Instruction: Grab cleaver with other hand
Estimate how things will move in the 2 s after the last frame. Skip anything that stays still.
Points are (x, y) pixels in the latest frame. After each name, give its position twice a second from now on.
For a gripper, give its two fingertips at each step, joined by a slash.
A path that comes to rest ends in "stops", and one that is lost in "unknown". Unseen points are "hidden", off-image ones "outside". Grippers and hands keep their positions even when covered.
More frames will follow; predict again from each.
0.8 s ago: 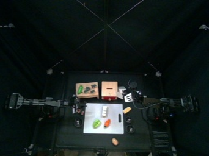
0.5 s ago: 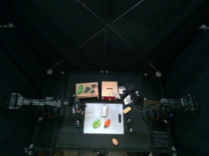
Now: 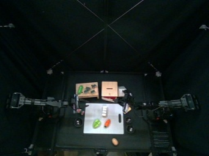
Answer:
toy cleaver: (110, 100) (107, 103) (105, 105) (104, 106) (104, 104)
robot's left gripper: (89, 103)/(89, 109) (95, 103)/(95, 111) (98, 103)/(97, 110) (98, 105)/(98, 107) (99, 103)/(98, 106)
robot's right gripper: (115, 105)/(116, 102) (112, 108)/(112, 105) (111, 108)/(111, 105) (111, 108)/(111, 105) (111, 105)/(112, 103)

